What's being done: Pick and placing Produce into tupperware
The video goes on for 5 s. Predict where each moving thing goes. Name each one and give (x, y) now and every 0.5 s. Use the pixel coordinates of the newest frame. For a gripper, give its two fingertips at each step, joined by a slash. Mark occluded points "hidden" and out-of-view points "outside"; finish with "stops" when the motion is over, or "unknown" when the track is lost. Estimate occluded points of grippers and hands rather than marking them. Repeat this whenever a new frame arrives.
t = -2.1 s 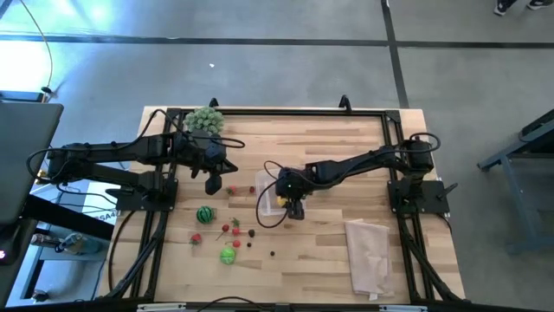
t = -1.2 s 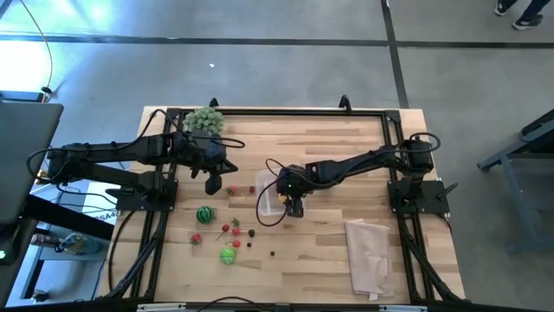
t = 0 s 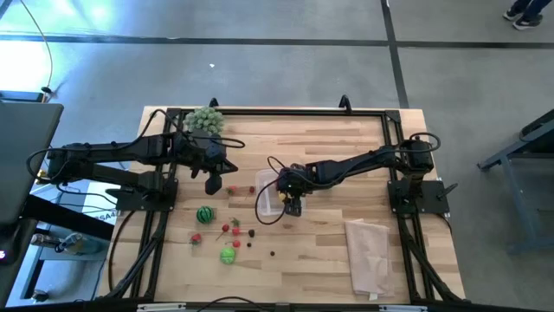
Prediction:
robot's right gripper: (283, 202)/(284, 190) (283, 198)/(285, 186) (283, 198)/(285, 186) (281, 198)/(284, 185) (281, 200)/(284, 185) (284, 195)/(287, 179) (319, 178)/(330, 167) (325, 171)/(341, 167) (323, 178)/(338, 174) (319, 179)/(334, 175) (320, 184)/(334, 182)

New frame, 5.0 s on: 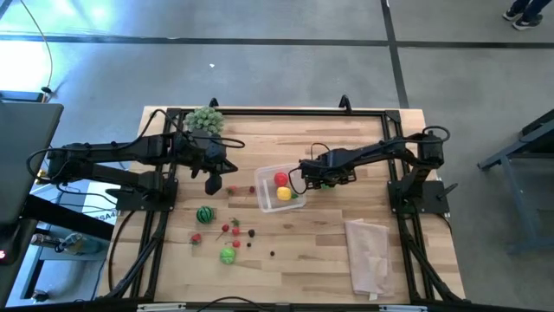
green toy apple: (327, 180) (327, 180) (327, 180) (324, 180) (317, 179) (293, 175) (286, 176) hidden hidden hidden hidden
robot's right gripper: (320, 184)/(334, 182) (319, 182)/(333, 179) (320, 181)/(331, 180) (319, 181)/(330, 179) (316, 181)/(327, 178) (282, 182)/(288, 173) (277, 184)/(282, 175) (280, 188)/(285, 178) (289, 196)/(294, 186) stops

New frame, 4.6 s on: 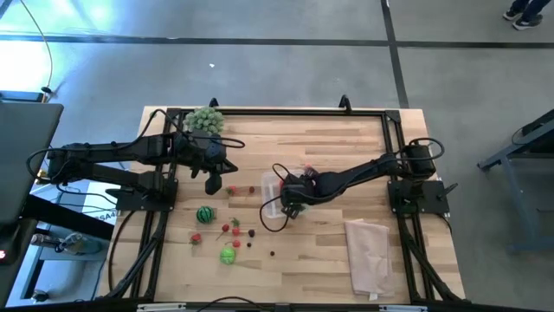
robot's right gripper: (288, 198)/(295, 187) (286, 198)/(294, 185) (301, 169)/(311, 155) (314, 168)/(323, 156) (314, 168)/(322, 156) (307, 171)/(314, 160) (305, 173)/(311, 162) (304, 172)/(309, 162) (304, 174)/(309, 165) stops

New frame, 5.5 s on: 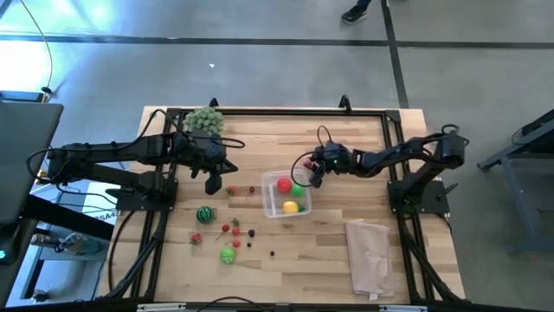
small pink toy fruit: (308, 164) (308, 162) hidden hidden hidden hidden (294, 181) stops
robot's right gripper: (303, 165)/(305, 161) (304, 162)/(305, 157) (290, 180)/(292, 175) (291, 185)/(294, 180) (292, 185)/(294, 179) (290, 185)/(294, 176) (300, 180)/(304, 168) (326, 177)/(327, 170) (325, 175)/(325, 171) (325, 180)/(325, 176) (326, 181)/(326, 177)

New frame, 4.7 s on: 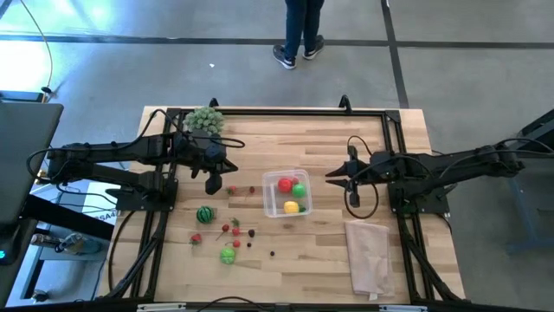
robot's left gripper: (238, 169)/(238, 169) (238, 169)/(238, 169) (242, 164)/(242, 164) (241, 166)/(241, 166) (236, 185)/(236, 185) (230, 224)/(230, 224) (249, 251)/(249, 251) (264, 253)/(262, 255) (270, 251)/(265, 258) stops

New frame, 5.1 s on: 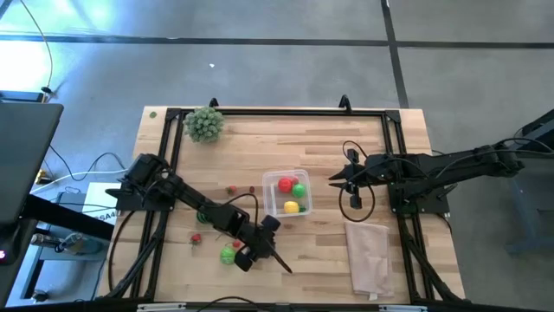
robot's left gripper: (275, 249)/(268, 258) (276, 252)/(270, 261) (276, 253)/(270, 260) (275, 254)/(271, 259) (275, 254)/(271, 259) (274, 253)/(272, 256) (280, 232)/(279, 235) (282, 184)/(282, 187) (279, 192)/(279, 195) (281, 194)/(280, 197) (282, 197)/(281, 200)

